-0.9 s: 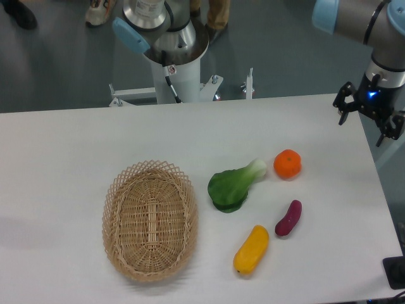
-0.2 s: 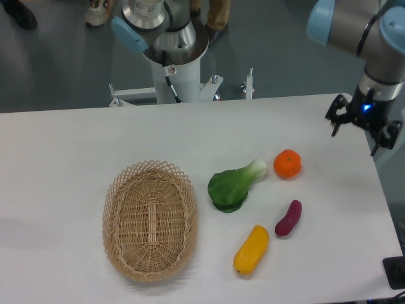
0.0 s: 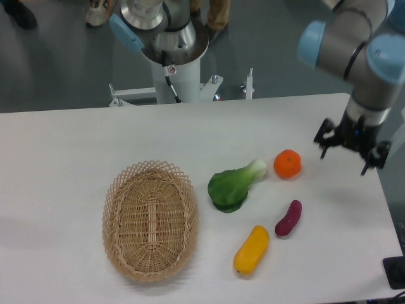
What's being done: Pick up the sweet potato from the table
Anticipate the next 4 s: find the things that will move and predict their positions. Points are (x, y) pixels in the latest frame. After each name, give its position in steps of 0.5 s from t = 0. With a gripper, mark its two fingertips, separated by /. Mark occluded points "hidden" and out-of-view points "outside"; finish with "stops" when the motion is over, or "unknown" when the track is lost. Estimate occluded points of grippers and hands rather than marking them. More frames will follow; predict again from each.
purple sweet potato: (289, 219) (289, 219) (289, 219) (289, 219) (287, 218) (293, 217) (313, 204) (338, 170) (355, 143)
gripper: (363, 167)/(325, 152) (329, 216)/(294, 203) (314, 230)/(281, 215) (302, 227)/(270, 212) (295, 225)/(275, 215) (292, 223)/(282, 219) (319, 214)/(307, 209) (344, 177)/(332, 172) (362, 146)/(351, 140)

